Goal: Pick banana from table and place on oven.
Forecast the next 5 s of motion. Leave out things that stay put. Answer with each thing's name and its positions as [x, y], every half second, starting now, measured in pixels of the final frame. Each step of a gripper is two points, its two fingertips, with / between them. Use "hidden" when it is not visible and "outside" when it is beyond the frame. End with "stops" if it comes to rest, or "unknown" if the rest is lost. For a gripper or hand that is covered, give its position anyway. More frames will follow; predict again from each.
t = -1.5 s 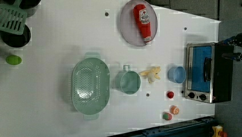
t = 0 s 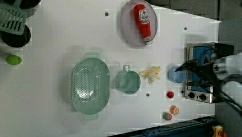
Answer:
peeled yellow toy banana: [151, 74] [151, 74] [151, 74] [152, 73] [156, 71] [168, 67] [209, 67] [236, 68] [234, 73] [229, 76] [227, 74]
black two-finger robot gripper: [175, 71]/[186, 84] [164, 72]/[174, 85] [152, 74]/[162, 85] [148, 73]/[156, 81] [152, 71]/[158, 75] [164, 67]/[170, 72] [207, 65]/[213, 71] [237, 64]/[241, 70] [233, 71]/[238, 76] [227, 75]/[233, 81] outside

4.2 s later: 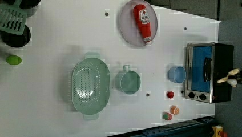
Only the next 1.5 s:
peeled yellow toy banana: [231, 78] [226, 75] stops
black two-finger robot gripper: [228, 77]/[235, 82] [226, 72]/[232, 79] outside outside

